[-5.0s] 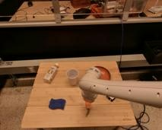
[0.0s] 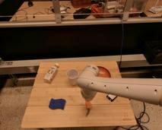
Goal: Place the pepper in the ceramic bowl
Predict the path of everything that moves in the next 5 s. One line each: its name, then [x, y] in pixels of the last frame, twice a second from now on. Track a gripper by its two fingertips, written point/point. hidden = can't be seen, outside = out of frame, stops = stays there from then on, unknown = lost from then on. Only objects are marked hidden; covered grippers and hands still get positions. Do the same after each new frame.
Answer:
robot's right gripper: [91, 98]/[87, 101] [91, 101]/[89, 102] [93, 101]/[88, 107] [94, 100]/[87, 109] [95, 98]/[90, 105] [93, 100]/[90, 104] [92, 100]/[90, 104] [91, 101]/[90, 105] [93, 99]/[92, 103] [91, 97]/[90, 104] [96, 87]/[92, 101]

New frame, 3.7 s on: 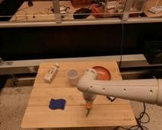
orange pepper with green stem: [88, 102] [88, 102] [88, 102] [88, 102] [88, 102] [88, 102] [88, 102] [88, 102] [88, 102] [88, 100] [88, 96]
robot's right gripper: [92, 99]/[91, 104] [91, 99]/[90, 102] [92, 95]/[90, 105] [97, 84]/[92, 99] [96, 83]/[90, 97] [91, 87]/[83, 101] [95, 90]/[83, 101] [99, 95]/[85, 104] [97, 98]/[83, 106] [96, 99]/[83, 107] [94, 103]/[88, 107]

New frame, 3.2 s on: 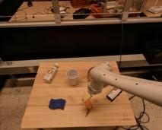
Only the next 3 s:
orange pepper with green stem: [88, 102] [88, 102] [88, 102] [88, 99] [88, 95] [88, 91] [88, 87]
robot's right gripper: [98, 92]/[84, 102] [98, 96]/[85, 105] [97, 98]/[83, 107] [96, 102]/[85, 108] [93, 104]/[90, 105] [92, 103]/[91, 103] [91, 94]/[90, 94]

